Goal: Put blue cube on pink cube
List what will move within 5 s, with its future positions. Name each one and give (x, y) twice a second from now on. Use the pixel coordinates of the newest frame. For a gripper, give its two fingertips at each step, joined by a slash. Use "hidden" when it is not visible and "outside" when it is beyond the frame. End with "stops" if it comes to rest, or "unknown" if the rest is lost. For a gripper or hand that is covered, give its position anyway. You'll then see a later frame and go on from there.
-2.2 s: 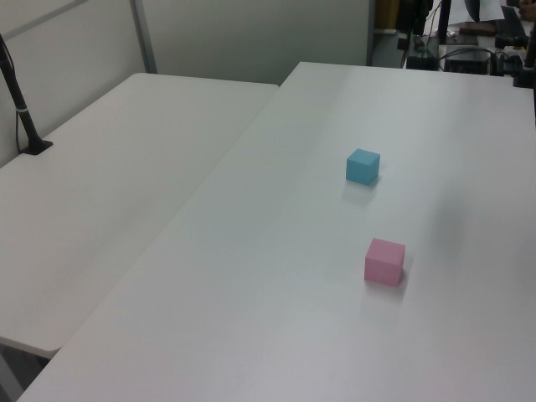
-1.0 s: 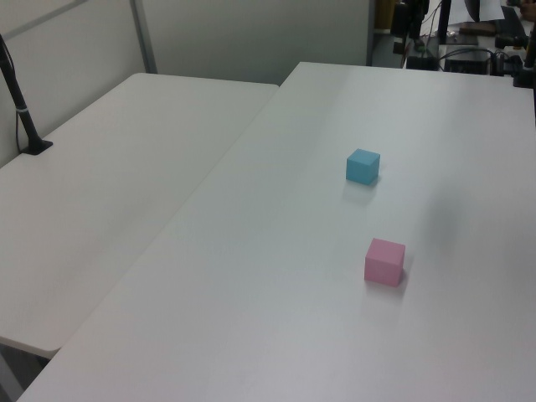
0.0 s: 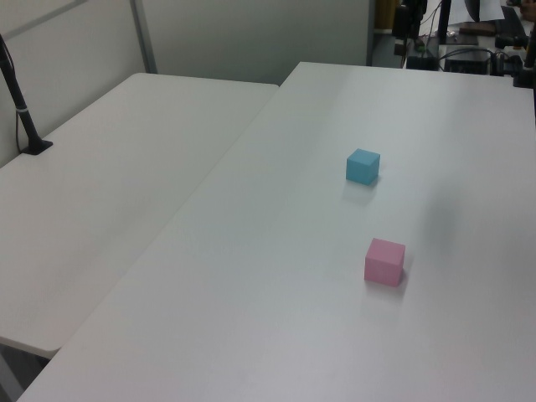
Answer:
gripper: (413, 39)/(400, 55) (412, 40)/(399, 56) (412, 41)/(399, 58) (410, 47)/(397, 64) (409, 62)/(393, 79) (391, 92)/(374, 109) (375, 118)/(358, 135) (377, 141)/(362, 161) (378, 144)/(363, 165) stops

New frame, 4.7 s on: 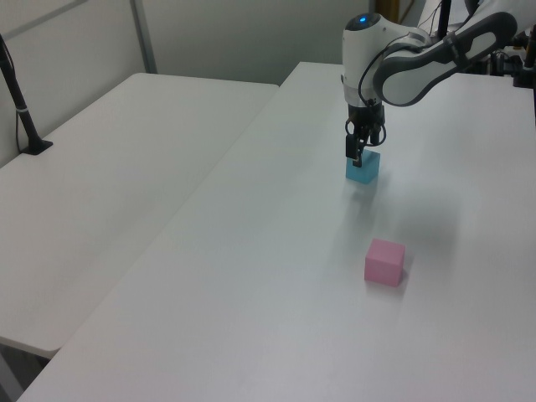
blue cube: (363, 167) (363, 167) (361, 164) (363, 134) (377, 118) (389, 117) (398, 153) (394, 193) (391, 211) (383, 227) (389, 237)
gripper: (375, 144)/(359, 165) (376, 149)/(360, 170) (373, 158)/(363, 171) (375, 124)/(364, 137) (395, 103)/(385, 116) (401, 108)/(395, 121) (409, 143)/(404, 159) (405, 186)/(398, 203) (405, 201)/(398, 218) (394, 218)/(386, 237) (402, 228)/(394, 247)

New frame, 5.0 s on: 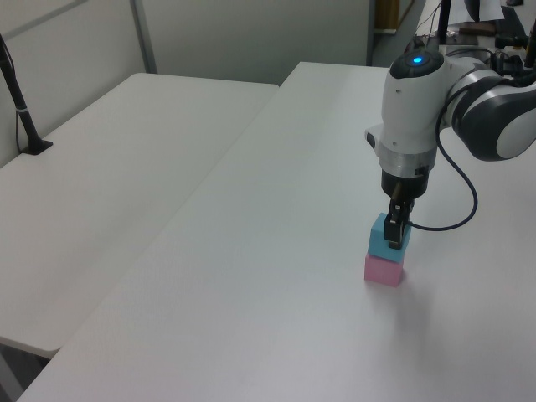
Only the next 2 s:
gripper: (402, 228)/(394, 247) (404, 202)/(386, 232) (399, 109)/(374, 130) (400, 56)/(380, 72) (402, 50)/(392, 67)

